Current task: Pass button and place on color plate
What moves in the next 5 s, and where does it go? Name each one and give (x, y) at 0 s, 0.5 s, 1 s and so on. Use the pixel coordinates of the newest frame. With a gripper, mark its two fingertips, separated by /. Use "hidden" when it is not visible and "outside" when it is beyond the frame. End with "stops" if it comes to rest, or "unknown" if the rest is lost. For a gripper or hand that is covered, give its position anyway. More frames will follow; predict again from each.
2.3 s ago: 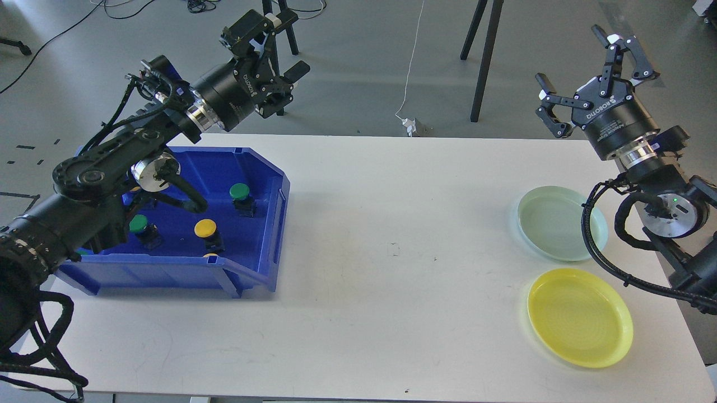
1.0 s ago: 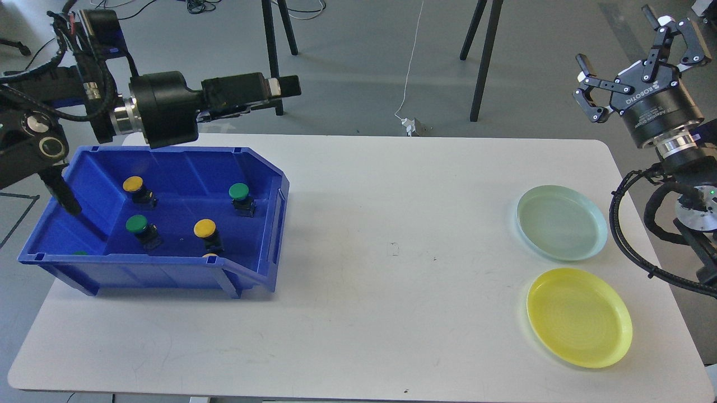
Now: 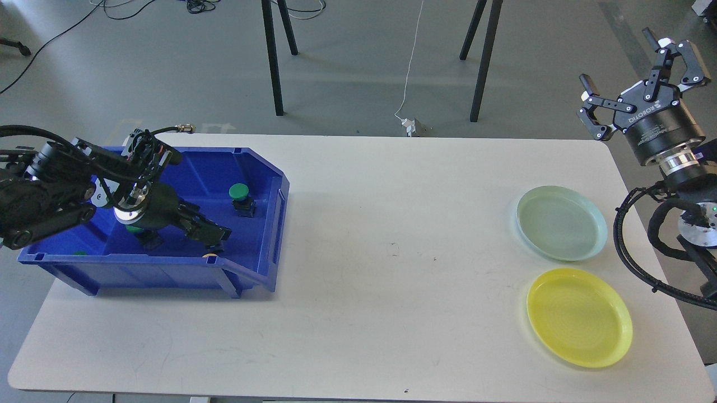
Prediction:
yellow push button: (208, 236) (210, 236) (211, 236) (223, 220) (259, 170) (295, 120) (367, 131) (408, 153) stops
robot's left gripper: (221, 233)/(190, 212) (210, 232)/(178, 213) (214, 235)/(188, 219) (210, 232)/(195, 223) (210, 227)/(206, 225) (207, 117)/(202, 115) (387, 128)/(384, 130) (396, 144)/(393, 146) stops
robot's right gripper: (645, 31)/(586, 73) (644, 35)/(586, 76) (643, 43)/(585, 84) (645, 48)/(588, 88) (646, 53)/(589, 92) (661, 48)/(602, 91) (605, 118)/(558, 168) (478, 138)/(443, 187) (449, 129)/(417, 176) (423, 131)/(398, 169) (413, 143)/(408, 152)

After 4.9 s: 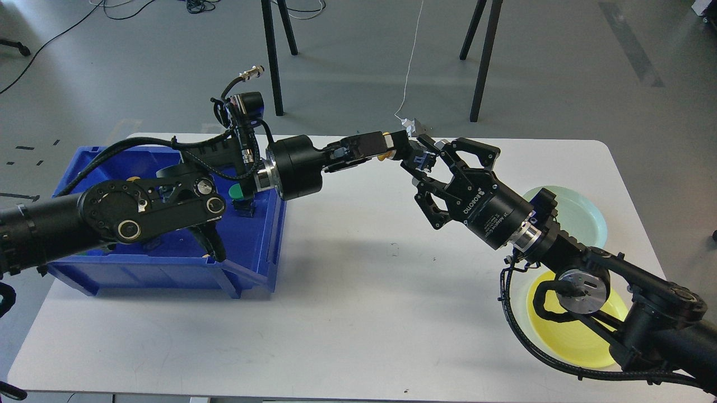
yellow push button: (409, 152) (409, 151) (457, 195) (522, 254) (586, 314) stops
green push button: (143, 232) (143, 232) (143, 232) (143, 232) (143, 232) (143, 232) (143, 232) (144, 231) (146, 224) (149, 217) (215, 168)
robot's left gripper: (396, 145)/(393, 147) (400, 139)/(383, 148) (396, 123)/(376, 138) (395, 116)/(376, 133) (323, 91)/(305, 107) (200, 165)/(171, 155) (140, 217)/(107, 203) (147, 225)/(114, 212) (152, 231)/(126, 221) (140, 224)/(139, 223) (172, 143)/(171, 142)
robot's right gripper: (414, 143)/(407, 153) (412, 144)/(411, 146) (494, 170)/(493, 172) (592, 307)/(582, 315) (611, 299)/(569, 327) (632, 205)/(574, 232) (669, 90)/(599, 130) (671, 93)/(601, 132) (671, 97)/(601, 136) (669, 103)/(600, 141) (669, 104)/(601, 143)

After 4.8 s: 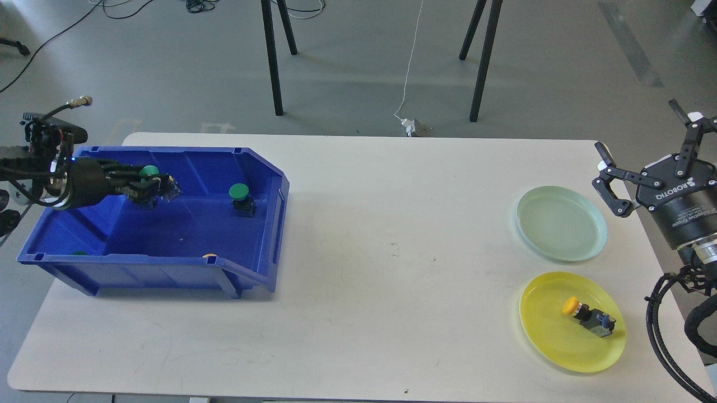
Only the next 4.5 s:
green push button: (160, 184) (333, 134) (391, 138) (391, 138) (391, 139) (393, 140) (414, 137) (515, 161) (583, 218) (569, 218)
robot's left gripper: (148, 181)/(146, 180) (323, 126)/(322, 127) (372, 134)/(371, 135) (373, 135)/(371, 136) (373, 135)/(371, 136) (375, 137)/(372, 139) (379, 130)/(363, 142) (376, 129)/(360, 141) (374, 125)/(359, 139) (322, 57)/(319, 93)
robot's right gripper: (671, 103)/(602, 141) (615, 146)/(569, 191) (492, 136)/(458, 187) (420, 116)/(396, 170) (393, 125)/(381, 155) (388, 134)/(385, 139) (401, 133)/(399, 137) (568, 152)/(564, 155) (586, 217)/(571, 227) (586, 188)/(546, 216)

